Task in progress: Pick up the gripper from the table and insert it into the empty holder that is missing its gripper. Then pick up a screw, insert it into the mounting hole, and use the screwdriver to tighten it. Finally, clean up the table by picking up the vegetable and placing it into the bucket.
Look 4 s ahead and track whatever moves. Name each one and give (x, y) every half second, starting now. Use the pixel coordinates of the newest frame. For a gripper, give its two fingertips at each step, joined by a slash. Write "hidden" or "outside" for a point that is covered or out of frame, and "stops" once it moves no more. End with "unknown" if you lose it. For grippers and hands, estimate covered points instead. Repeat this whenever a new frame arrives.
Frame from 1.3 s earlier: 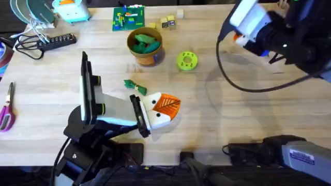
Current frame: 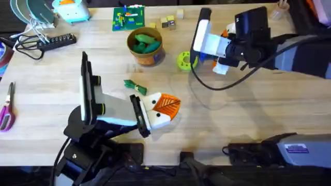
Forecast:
green toy vegetable bundle: (135, 87) (135, 87) (135, 87) (135, 87) (135, 87) (135, 69) (134, 52) (135, 40) (138, 38)
left gripper: (180, 100)/(181, 101) (174, 87)/(188, 116) (156, 89)/(172, 103) (139, 91)/(157, 90) (121, 93)/(142, 78) (125, 72)/(140, 61) (129, 52)/(138, 45) (128, 40)/(139, 31) (121, 42)/(147, 22)
right gripper: (223, 34)/(213, 65) (212, 38)/(215, 45) (212, 40)/(214, 47) (213, 42)/(214, 49) (213, 44)/(213, 50) stops

